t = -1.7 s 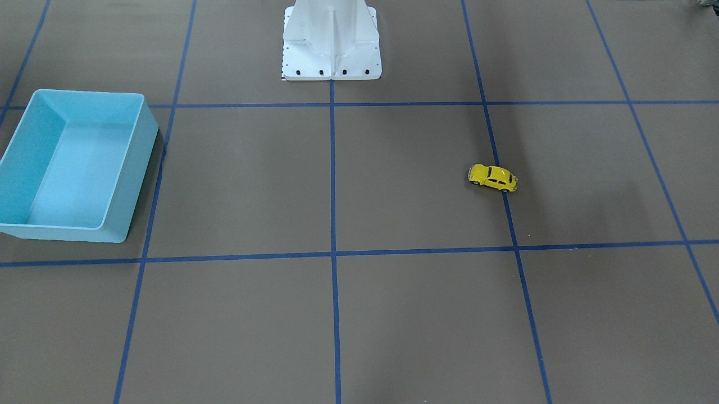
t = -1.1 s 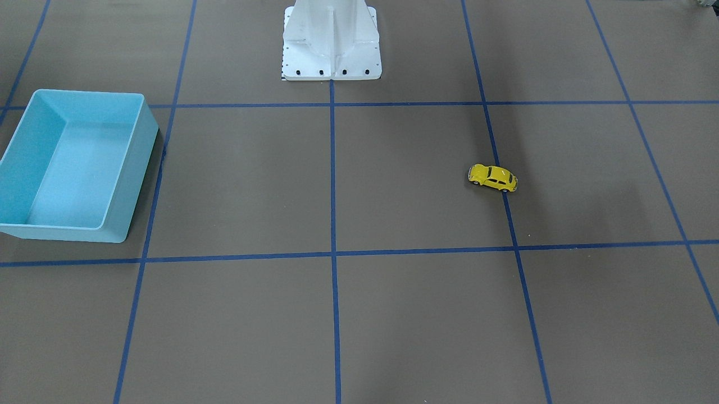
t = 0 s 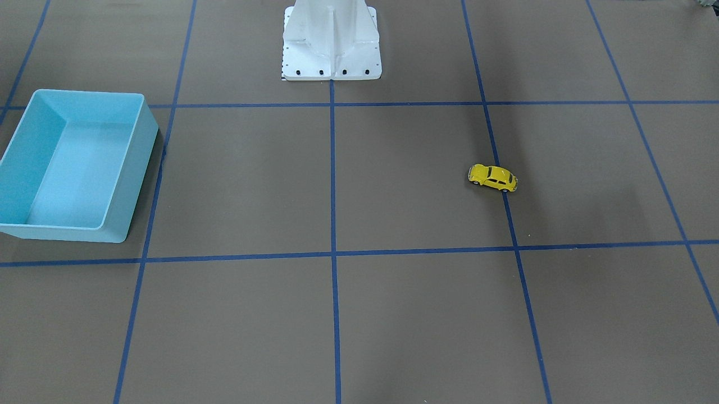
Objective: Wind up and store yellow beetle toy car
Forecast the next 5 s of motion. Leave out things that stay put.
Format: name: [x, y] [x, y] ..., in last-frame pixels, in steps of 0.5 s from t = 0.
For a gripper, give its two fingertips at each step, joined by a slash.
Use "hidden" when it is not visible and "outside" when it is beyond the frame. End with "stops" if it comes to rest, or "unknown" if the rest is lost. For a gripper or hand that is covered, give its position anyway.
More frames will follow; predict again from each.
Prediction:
robot's left gripper: outside outside outside [700, 114]/[657, 102] [587, 134]/[549, 108] [503, 135]/[475, 105] [488, 156]/[477, 125] [485, 169]/[486, 138] [479, 190]/[484, 160] [480, 192]/[484, 163] [484, 193]/[489, 164]

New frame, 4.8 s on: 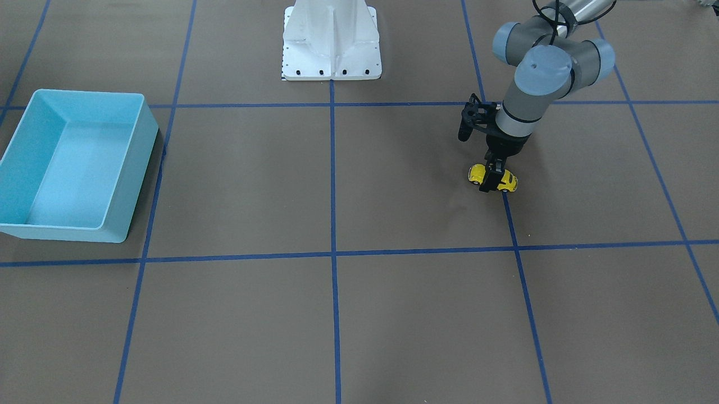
robot's left gripper: [483, 192]/[488, 163] [484, 194]/[489, 168] [482, 194]/[487, 170] [480, 192]/[485, 169] [478, 190]/[483, 169] [476, 187]/[480, 171] [476, 181]/[476, 165] [475, 180]/[473, 163] stops

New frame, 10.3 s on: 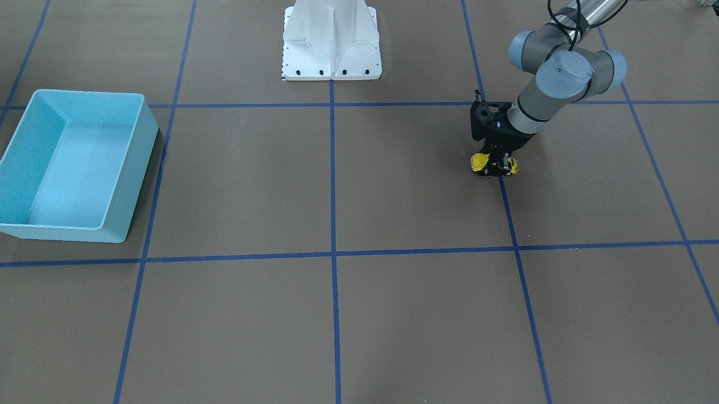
yellow beetle toy car: [494, 164] [498, 162] [501, 161] [503, 160] [505, 159] [506, 158] [508, 157] [509, 156] [510, 155] [506, 154] [500, 153]
robot's left gripper: [482, 176]/[480, 159] [485, 173]/[484, 157] [488, 172]/[487, 156] [490, 171]/[488, 154] [491, 170]/[489, 154] [493, 169]/[492, 153] [495, 168]/[493, 152] [496, 168]/[494, 151] [496, 167]/[495, 150] stops

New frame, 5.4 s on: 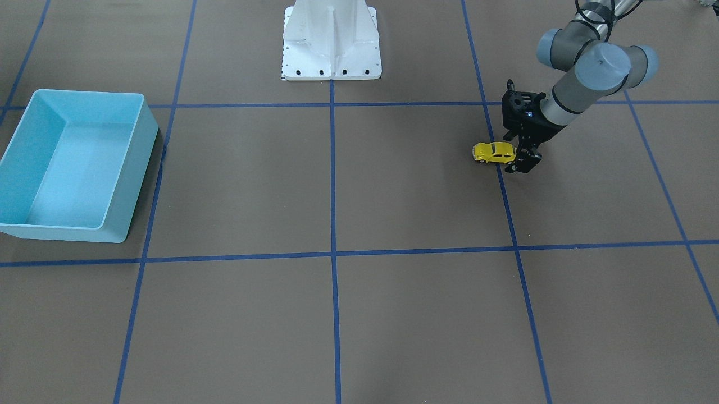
yellow beetle toy car: [495, 153] [412, 148] [363, 145] [331, 143] [325, 143] stops
robot's left gripper: [507, 172]/[505, 143] [521, 176]/[517, 145] [568, 188]/[555, 155] [668, 191]/[629, 166] outside/[703, 153] outside outside outside stops
robot's right gripper: outside outside outside outside outside [83, 200]/[33, 230] [183, 153]/[147, 192] [263, 125]/[243, 162] [310, 97]/[298, 130] [318, 96]/[307, 126] [326, 114]/[314, 143]

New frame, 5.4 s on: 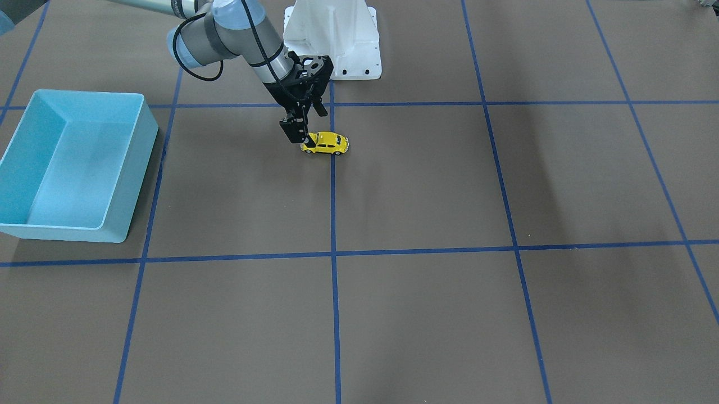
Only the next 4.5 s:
yellow beetle toy car: [325, 143] [325, 143] [325, 142] [325, 141] [325, 141] [315, 143] [293, 149] [243, 145] [170, 133] [98, 121]
robot's right gripper: [325, 118]/[314, 147] [328, 129]/[318, 158] [332, 132]/[321, 160] [333, 133]/[323, 161] [339, 134]/[332, 154] [341, 128]/[337, 139] [324, 136]/[318, 149] [269, 144]/[260, 159] [201, 121]/[192, 136] [114, 112]/[104, 126]

